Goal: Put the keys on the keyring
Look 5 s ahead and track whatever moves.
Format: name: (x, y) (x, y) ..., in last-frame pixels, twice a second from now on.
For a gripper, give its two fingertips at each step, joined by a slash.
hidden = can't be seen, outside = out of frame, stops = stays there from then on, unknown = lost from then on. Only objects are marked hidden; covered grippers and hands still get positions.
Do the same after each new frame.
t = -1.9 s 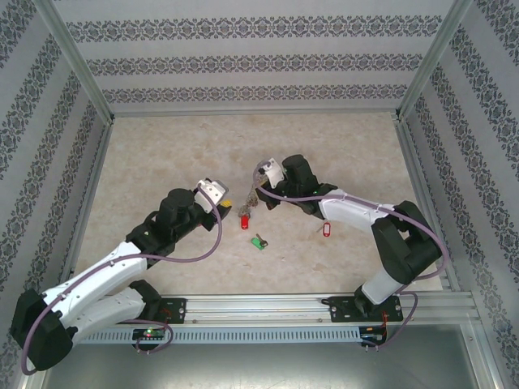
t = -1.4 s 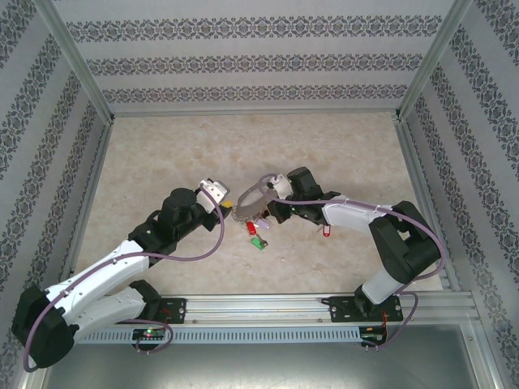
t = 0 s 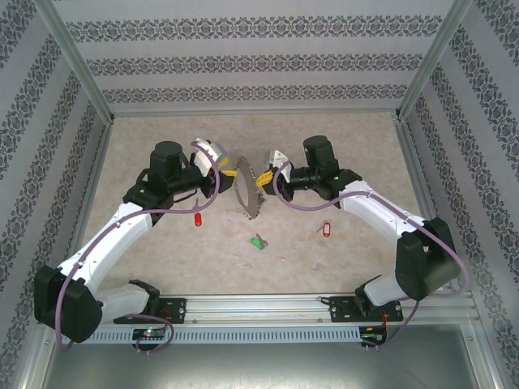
robot's left gripper: (228, 162)/(237, 173) (240, 172)/(244, 181) (249, 181)/(251, 192) (246, 180)/(249, 194) (247, 180)/(249, 189) (249, 183)/(249, 186) (250, 188)/(250, 188) (252, 188)/(252, 189) stops

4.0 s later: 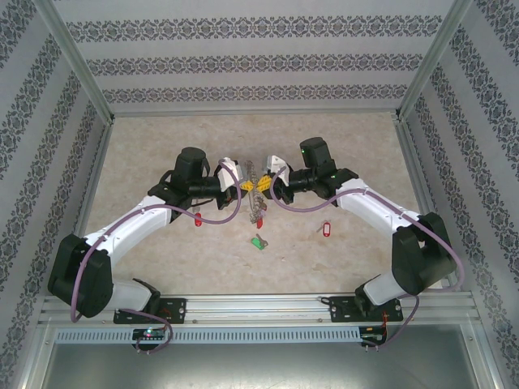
key with red and white tag: (325, 229) (325, 229) (325, 229) (325, 229) (325, 229) (325, 229) (325, 229) (325, 229) (325, 229) (320, 209) (302, 196)
robot's right gripper: (257, 190)/(257, 187) (257, 189)/(257, 188) (257, 189)/(257, 188) (256, 189)/(256, 189) (256, 189)/(256, 189) (279, 177)/(284, 171) (327, 210)/(333, 213) (326, 220)/(331, 223) (328, 221)/(331, 222) (327, 214)/(328, 215) (297, 189)/(297, 189)

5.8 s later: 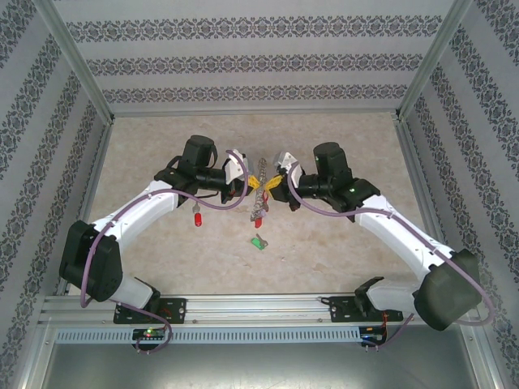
robot's right gripper: (265, 189)/(265, 188) (263, 185)/(263, 185) (264, 182)/(264, 182) (265, 181)/(266, 180) (265, 180)/(265, 180) (268, 180)/(268, 180) (269, 182)/(269, 182) (274, 182)/(278, 179) (270, 187)/(271, 183) stops

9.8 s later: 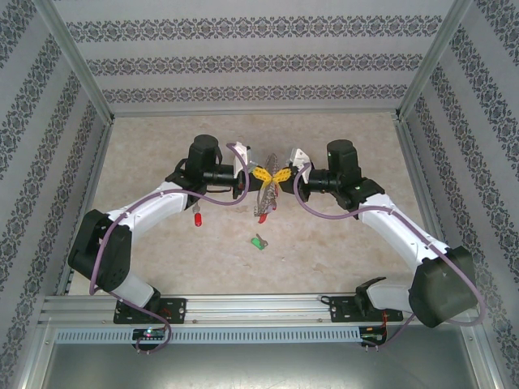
large metal keyring with tags: (267, 187) (268, 191) (269, 192) (269, 192) (270, 191) (273, 185) (273, 182) (275, 181) (277, 186) (272, 190) (270, 191)
robot's right gripper: (274, 180)/(274, 179) (272, 183)/(272, 183) (273, 184)/(273, 183) (272, 183)/(272, 183) (274, 182)/(274, 181) (277, 178)/(278, 175) (281, 177)/(282, 172) (275, 178)/(276, 175) (286, 186)/(290, 177) (287, 183)/(290, 175) (280, 183)/(282, 175)

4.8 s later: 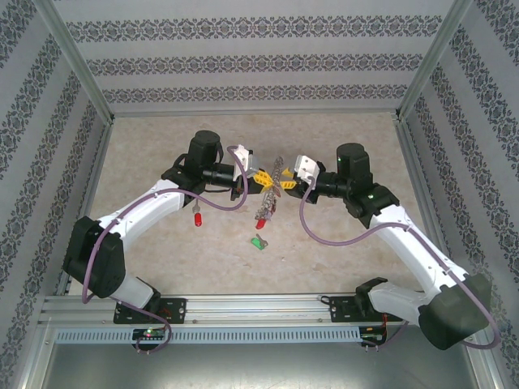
large metal keyring with tags: (270, 190) (271, 191) (271, 191) (272, 190) (273, 190) (273, 188) (271, 190) (262, 188) (263, 178) (261, 183) (259, 193)
key with red and white tag: (275, 199) (277, 199) (276, 200) (276, 201) (275, 203) (277, 203) (284, 192) (272, 199) (273, 190) (272, 194) (270, 203)
robot's left gripper: (273, 184)/(273, 184) (272, 184)/(272, 185) (272, 185)/(272, 185) (272, 184)/(272, 184) (272, 184)/(272, 184) (269, 183)/(268, 191) (263, 184)/(263, 194) (255, 160)/(258, 170) (233, 159)/(241, 158) (238, 156)/(245, 153) (240, 162)/(245, 165)
robot's right gripper: (280, 183)/(283, 175) (281, 185)/(283, 176) (280, 188)/(282, 179) (280, 184)/(280, 181) (277, 183)/(277, 182) (278, 183)/(278, 182) (275, 179)/(275, 179) (269, 179)/(269, 179) (268, 172)/(268, 171) (266, 158)/(267, 158) (259, 178)/(259, 178)

